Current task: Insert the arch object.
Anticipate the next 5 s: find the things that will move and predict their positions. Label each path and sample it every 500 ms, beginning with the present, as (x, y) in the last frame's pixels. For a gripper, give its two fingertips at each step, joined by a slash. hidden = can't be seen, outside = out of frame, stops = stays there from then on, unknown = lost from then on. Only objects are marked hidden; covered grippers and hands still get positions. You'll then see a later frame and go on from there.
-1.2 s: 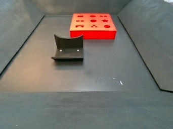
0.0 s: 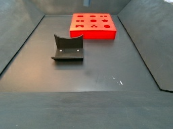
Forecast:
blue arch-shaped peg: (87, 1) (83, 3) (82, 7) (83, 10) (82, 9) (78, 9) (77, 10) (78, 12) (76, 14) (77, 14) (78, 15)
robot gripper: outside outside (83, 4)/(80, 3) (84, 8)/(82, 7) (82, 8)/(81, 6) (78, 8)/(78, 6) (77, 9)/(77, 7) (77, 11)/(78, 9) (76, 12)/(76, 11) (76, 13)/(77, 11) (77, 14)/(78, 12)

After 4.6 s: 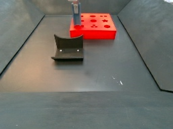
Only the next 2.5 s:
blue arch-shaped peg: (77, 14) (78, 15) (79, 16) (79, 16) (79, 18) (79, 23)
robot gripper: (76, 13)/(77, 11) (78, 14)/(78, 12) (78, 14)/(79, 13) (79, 15)/(79, 13) (79, 17)/(79, 15) (79, 22)/(79, 20)

